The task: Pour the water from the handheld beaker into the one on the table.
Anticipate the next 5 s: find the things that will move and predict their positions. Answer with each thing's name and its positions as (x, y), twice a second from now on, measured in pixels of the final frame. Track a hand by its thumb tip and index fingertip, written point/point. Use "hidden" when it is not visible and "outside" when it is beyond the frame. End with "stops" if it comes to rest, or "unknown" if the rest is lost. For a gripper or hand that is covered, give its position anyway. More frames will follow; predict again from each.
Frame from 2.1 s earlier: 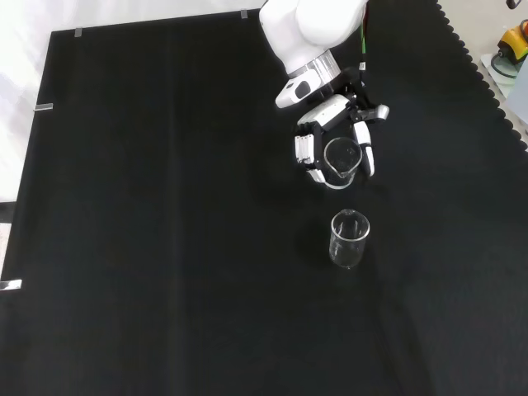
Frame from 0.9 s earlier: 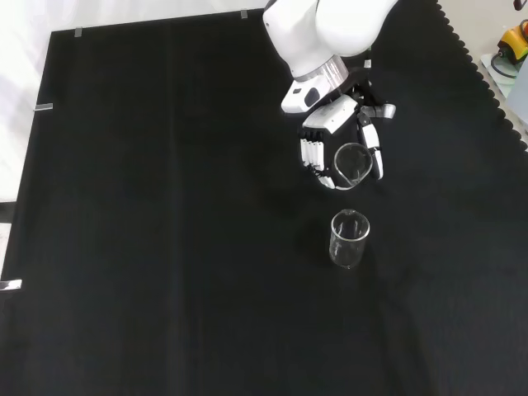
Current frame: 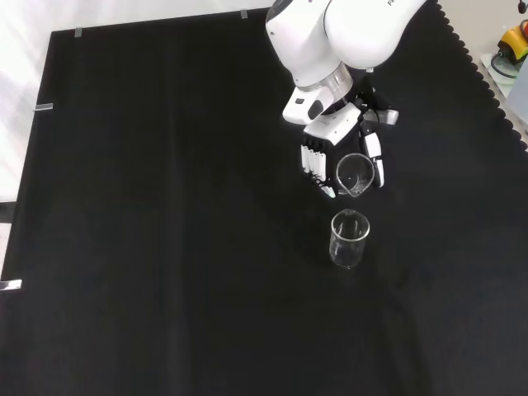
clear glass beaker with spout: (353, 175) (351, 178) (349, 180) (349, 181) (349, 182) (350, 182) (352, 184) stops
white five-fingered robot hand: (380, 186)/(334, 196) (376, 189)/(331, 200) (374, 191)/(328, 200) (375, 191)/(328, 202) (375, 191)/(328, 202) (376, 192)/(329, 202) (377, 193)/(330, 204) stops

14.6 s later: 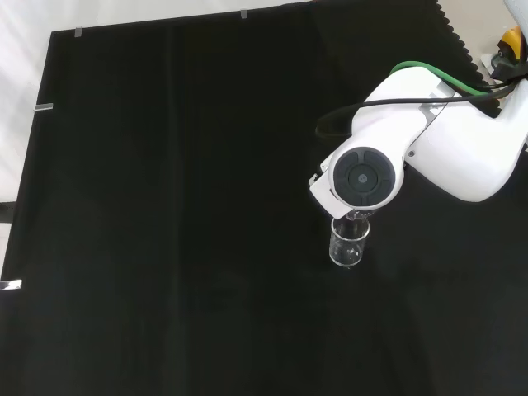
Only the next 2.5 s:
clear glass beaker with spout: (363, 186) (362, 186) (360, 186) (359, 186) (356, 180) (354, 174)
white five-fingered robot hand: (384, 193)/(336, 206) (383, 192)/(334, 205) (383, 192)/(333, 205) (382, 191)/(332, 204) (381, 186)/(331, 197) (379, 182)/(329, 190)

